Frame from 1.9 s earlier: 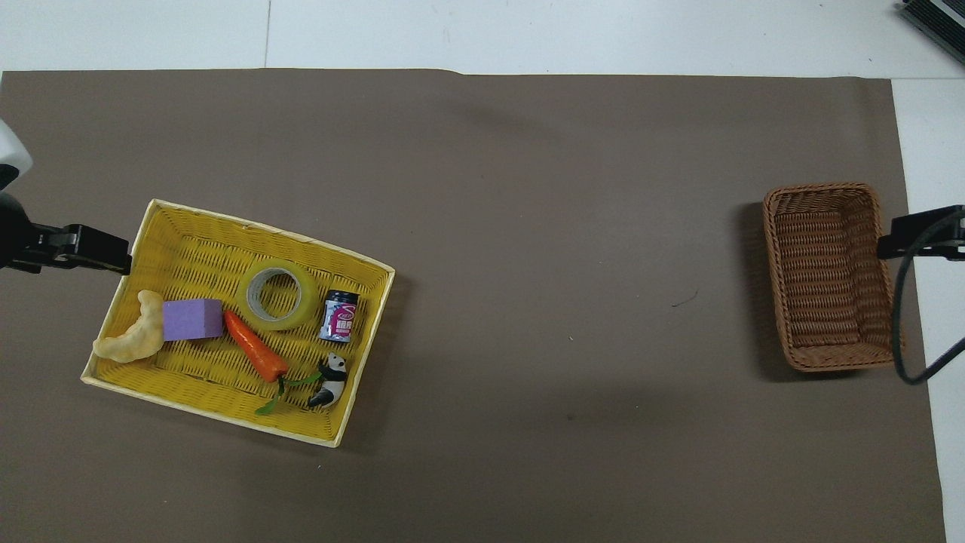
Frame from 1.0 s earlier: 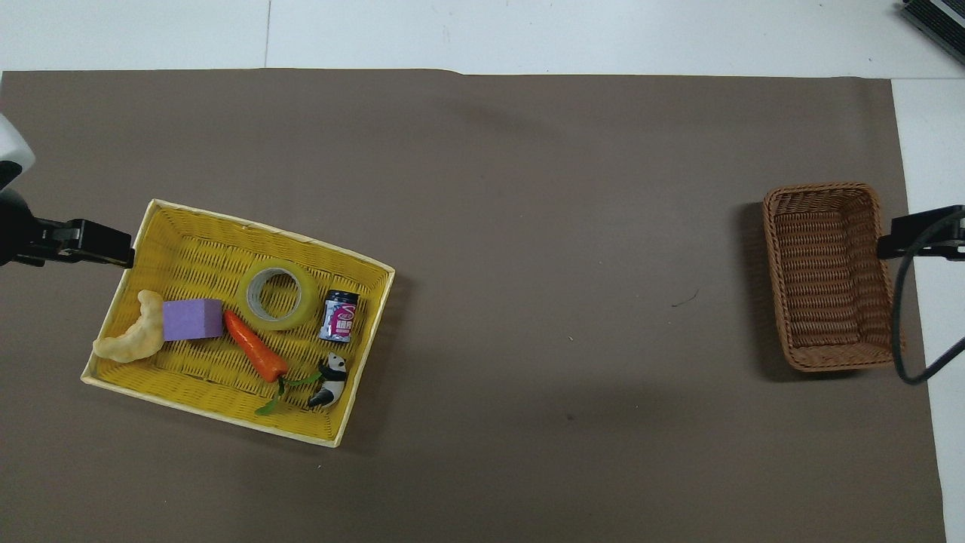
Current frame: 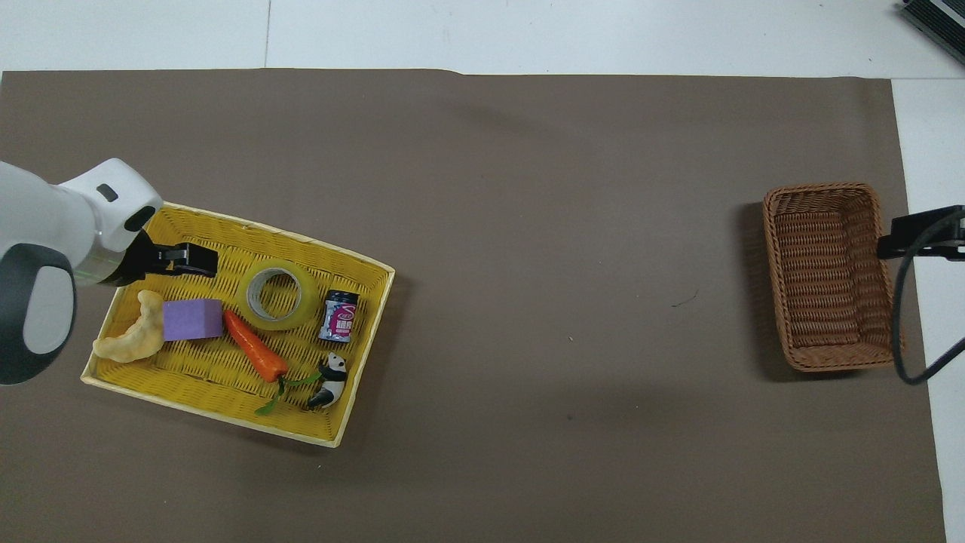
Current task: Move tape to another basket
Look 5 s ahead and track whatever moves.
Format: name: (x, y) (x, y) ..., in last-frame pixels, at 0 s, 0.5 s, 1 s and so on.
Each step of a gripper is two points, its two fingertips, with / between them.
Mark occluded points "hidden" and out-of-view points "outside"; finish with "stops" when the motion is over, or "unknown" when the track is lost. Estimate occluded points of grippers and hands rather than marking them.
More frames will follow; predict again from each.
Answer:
yellow tape roll: (277, 294) (279, 294) (284, 293) (293, 284) (338, 262) (402, 253) (496, 273) (550, 285) (580, 290) (604, 293) (628, 283)
robot's left gripper: (208, 267)/(143, 270) (287, 288)/(233, 295) (275, 299)/(257, 301) (264, 288)/(251, 290) (273, 257)/(260, 260) (391, 257)/(377, 261) (478, 282)/(463, 286) (533, 295)/(517, 299) (559, 295)/(543, 300) (585, 298)/(564, 305) (590, 270)/(520, 302)
robot's right gripper: outside/(885, 249) outside/(883, 249) outside/(881, 251) outside/(880, 252) (907, 273)/(823, 266) (802, 263)/(728, 261) (689, 275)/(629, 270) (648, 287)/(596, 289) (641, 290)/(594, 293) (615, 294)/(607, 294) (620, 290)/(620, 290)

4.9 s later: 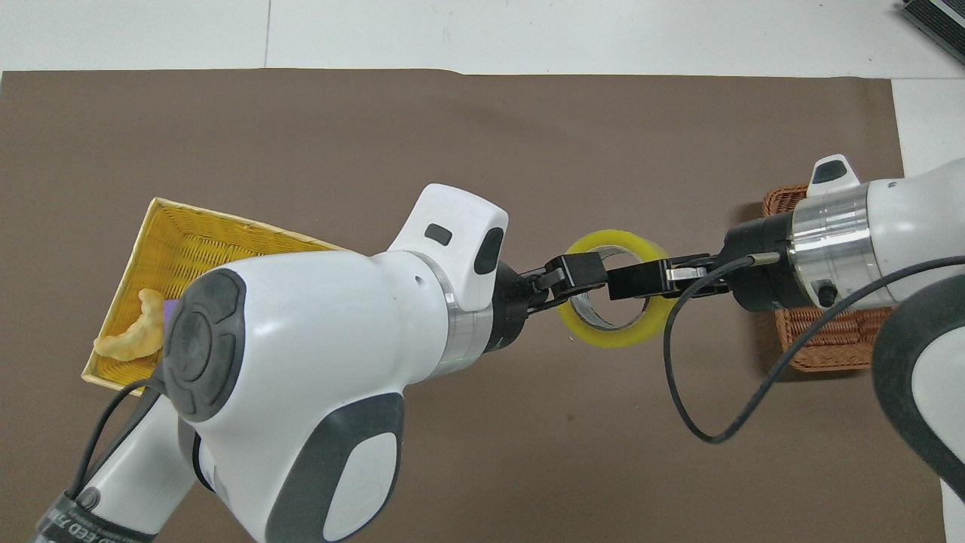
yellow tape roll: (615, 288) (697, 255) (785, 251) (837, 258) (834, 265) (826, 273) (825, 270) (825, 264) stops
robot's left gripper: (594, 274)/(528, 304) (508, 292)/(439, 324) (354, 266)/(282, 281) (236, 247)/(161, 259) (194, 252)/(118, 261) (156, 239)/(77, 245) (159, 255)/(81, 260) (151, 255)/(71, 260) (138, 260)/(56, 260) (122, 259)/(40, 261) (122, 259)/(40, 261)
robot's right gripper: (620, 290)/(620, 290) (688, 260)/(688, 260) (790, 254)/(790, 254) (839, 261)/(839, 261) (844, 269)/(844, 269) (823, 274)/(823, 274) (835, 267)/(821, 267) (883, 222)/(854, 220) (918, 185)/(868, 179) (914, 176)/(851, 169) outside/(893, 220)

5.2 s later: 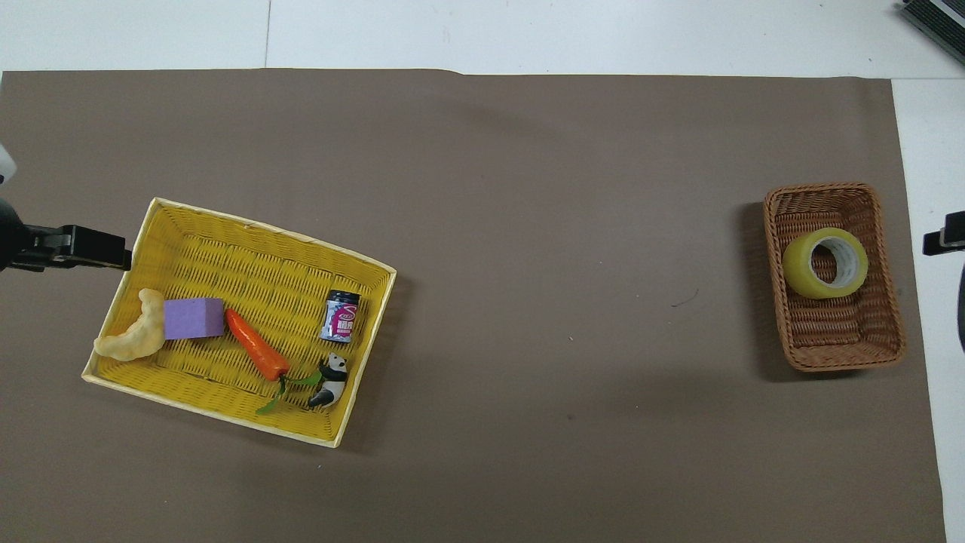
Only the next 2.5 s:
robot's right gripper: outside/(931, 246) outside/(905, 274) outside/(902, 271) outside/(884, 266) outside/(903, 284) outside/(904, 280)

